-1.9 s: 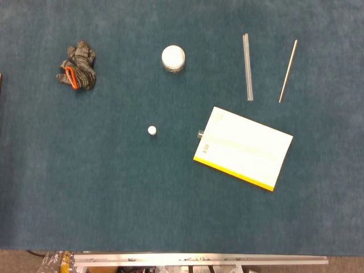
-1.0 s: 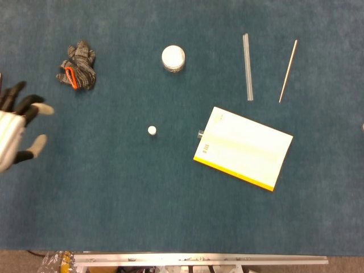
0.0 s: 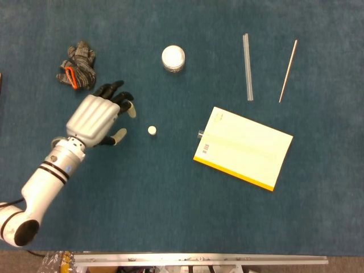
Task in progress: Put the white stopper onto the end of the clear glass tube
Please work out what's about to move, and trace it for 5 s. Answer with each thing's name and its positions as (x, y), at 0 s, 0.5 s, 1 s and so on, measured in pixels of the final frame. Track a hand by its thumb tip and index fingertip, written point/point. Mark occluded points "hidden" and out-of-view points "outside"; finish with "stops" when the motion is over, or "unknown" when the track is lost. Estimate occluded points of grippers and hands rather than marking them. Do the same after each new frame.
white stopper: (152, 131) (152, 131) (152, 131) (152, 131) (152, 131) (151, 129) (133, 121) (110, 121) (101, 128) (98, 132) (96, 133)
left robot hand: (125, 130)/(134, 117) (139, 134)/(147, 121) (146, 135)/(154, 123) (151, 136)/(159, 125) (151, 136)/(158, 125) (150, 134)/(155, 126) (132, 126)/(137, 117) (110, 127)/(114, 117) (100, 134)/(105, 124) (97, 137)/(102, 128) (96, 138)/(100, 129)
right robot hand: outside outside outside outside outside outside (351, 126)/(346, 90) (323, 131)/(316, 101) (277, 140)/(268, 116) (245, 147)/(234, 126) (236, 150)/(227, 133)

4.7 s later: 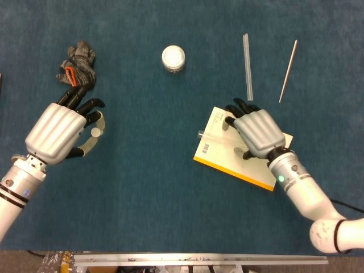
white stopper: (97, 133) (96, 133) (97, 134) (97, 134) (97, 132) (96, 122) (101, 109) (101, 93) (97, 85) (102, 84) (110, 80)
clear glass test tube: (237, 145) (238, 145) (239, 143) (240, 143) (241, 139) (239, 122) (229, 107) (206, 99) (181, 97) (161, 94) (148, 90)
left robot hand: (96, 138)/(101, 129) (95, 139)/(100, 129) (96, 139)/(101, 130) (97, 139)/(101, 130) (97, 137)/(102, 128) (95, 127)/(100, 118) (101, 115)/(105, 105) (101, 99)/(105, 88) (97, 91)/(101, 79) (102, 90)/(105, 78) (109, 85)/(112, 73)
right robot hand: (235, 149)/(225, 129) (236, 151)/(228, 136) (239, 149)/(232, 138) (240, 148)/(234, 139) (242, 143)/(235, 136) (243, 126)/(235, 118) (232, 111)/(224, 104) (208, 104)/(201, 96) (183, 102)/(176, 93) (165, 98)/(157, 89) (153, 96)/(146, 86)

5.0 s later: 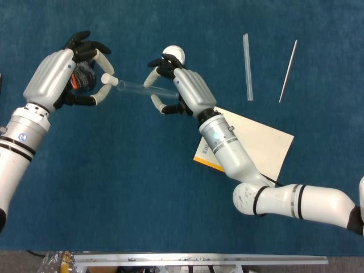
white stopper: (110, 80) (107, 77) (113, 78) (116, 78) (119, 77) (122, 77) (116, 93) (125, 113) (138, 130) (145, 135) (145, 132)
clear glass test tube: (148, 90) (148, 87) (147, 86) (147, 86) (147, 85) (146, 84) (147, 88) (155, 102) (164, 116) (173, 118) (180, 112)
left robot hand: (109, 85)/(112, 73) (107, 82)/(110, 71) (112, 84)/(115, 72) (115, 83)/(118, 72) (119, 83)/(122, 72) (124, 82)/(126, 71) (119, 85)/(124, 50) (105, 87)/(114, 42) (95, 88)/(106, 44) (91, 87)/(101, 43) (68, 87)/(77, 43)
right robot hand: (153, 96)/(146, 86) (152, 92)/(144, 83) (150, 91)/(143, 82) (149, 92)/(142, 82) (148, 89)/(141, 80) (147, 89)/(140, 79) (154, 90)/(147, 82) (165, 102)/(158, 95) (175, 115)/(167, 109) (183, 117)/(172, 101) (228, 104)/(211, 68)

